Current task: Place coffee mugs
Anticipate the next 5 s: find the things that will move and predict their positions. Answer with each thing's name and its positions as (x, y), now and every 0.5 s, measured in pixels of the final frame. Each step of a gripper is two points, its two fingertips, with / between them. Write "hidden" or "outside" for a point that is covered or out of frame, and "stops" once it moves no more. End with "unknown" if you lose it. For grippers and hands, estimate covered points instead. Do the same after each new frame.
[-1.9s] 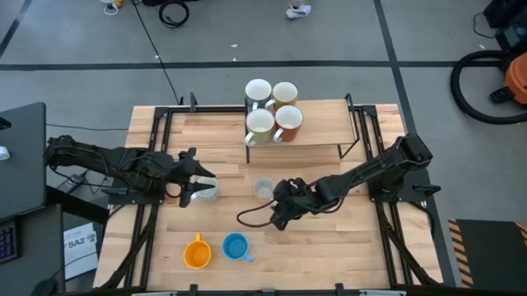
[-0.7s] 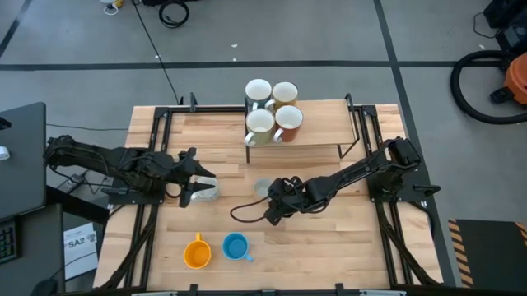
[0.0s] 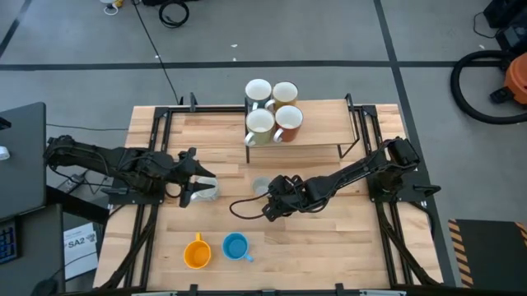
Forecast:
yellow patterned mug: (262, 188) (262, 188) (262, 188) (268, 187) (279, 178) (290, 170) (300, 155) (309, 135) (318, 116) (316, 106) (311, 99)
robot's right gripper: (269, 198)/(274, 193) (270, 196)/(273, 193) (270, 196)/(273, 194) (272, 198)/(275, 196) (279, 198)/(282, 195) (296, 182)/(298, 179) (324, 170)/(326, 167) (336, 147)/(338, 144) (330, 125)/(333, 122) (326, 111)/(329, 109) (317, 107)/(320, 105)

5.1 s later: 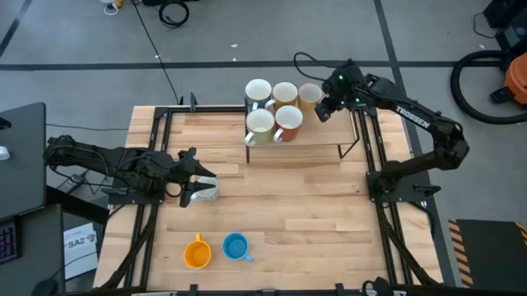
robot's right gripper: (317, 107)/(319, 105) (316, 108)/(319, 105) (316, 107)/(319, 104) (314, 108)/(320, 103) (314, 108)/(321, 103) (325, 101)/(332, 95) (319, 126)/(323, 119) (302, 165)/(303, 154) (295, 194)/(295, 182) (292, 200)/(292, 188) (291, 200)/(291, 188)

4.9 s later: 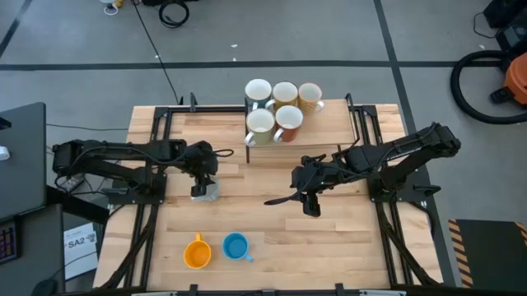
white and grey patterned mug: (206, 189) (214, 184) (223, 179) (227, 174) (242, 175) (256, 185) stops
robot's left gripper: (215, 175)/(215, 183) (216, 178)/(216, 181) (217, 170)/(218, 171) (217, 170)/(218, 170) (232, 171)/(233, 172) (245, 179)/(246, 180) (250, 180)/(252, 181) (246, 181)/(247, 181) stops

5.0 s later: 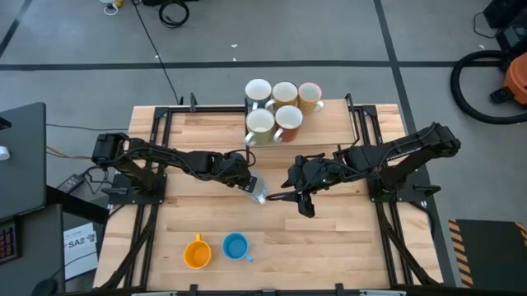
robot's left gripper: (244, 181)/(250, 183) (246, 180)/(253, 183) (246, 180)/(253, 183) (246, 174)/(252, 179) (234, 176)/(236, 186) (240, 170)/(243, 180) (242, 176)/(245, 185) (243, 185)/(245, 195) stops
robot's right gripper: (282, 200)/(282, 188) (282, 200)/(282, 188) (282, 200)/(282, 188) (283, 206)/(283, 195) (277, 215)/(280, 204) (271, 211)/(275, 200) (266, 198)/(270, 188) (268, 193)/(273, 184) (269, 199)/(273, 188) stops

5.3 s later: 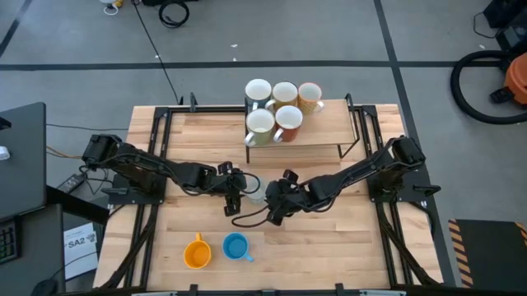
white and grey patterned mug: (256, 189) (256, 189) (256, 189) (257, 187) (261, 185) (264, 183) (306, 162) (339, 133) (345, 108) (338, 100) (336, 99)
robot's left gripper: (243, 186)/(245, 196) (243, 186)/(245, 196) (243, 186)/(245, 196) (243, 186)/(245, 196) (243, 186)/(245, 196) (234, 180)/(236, 191) (230, 177)/(231, 188) stops
robot's right gripper: (265, 200)/(270, 189) (264, 200)/(269, 190) (263, 201)/(268, 191) (264, 197)/(267, 191) (265, 196)/(267, 192) (274, 189)/(277, 185) (315, 170)/(317, 166) (346, 143)/(350, 140) (351, 118)/(355, 116) (344, 108)/(348, 106) (338, 105)/(342, 102)

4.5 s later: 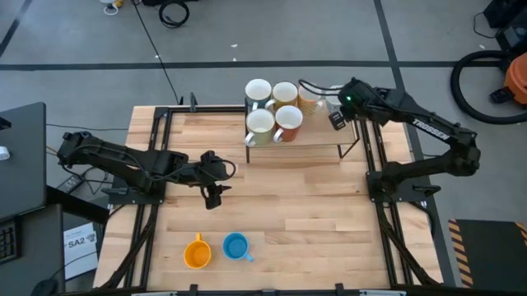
robot's left gripper: (230, 177)/(231, 188) (230, 177)/(231, 188) (230, 177)/(231, 188) (230, 177)/(231, 188) (230, 177)/(231, 188) (230, 177)/(231, 188) (230, 182)/(232, 192) (232, 189)/(233, 199) (227, 219)/(228, 229) (230, 225)/(232, 235) (230, 228)/(232, 237)
robot's right gripper: (344, 108)/(348, 106) (338, 105)/(342, 102) (338, 107)/(343, 104) (338, 107)/(343, 104) (337, 107)/(346, 101) (340, 106)/(349, 101) (334, 122)/(341, 116) (316, 157)/(322, 148) (291, 189)/(295, 179) (287, 194)/(290, 183) (284, 195)/(287, 184)

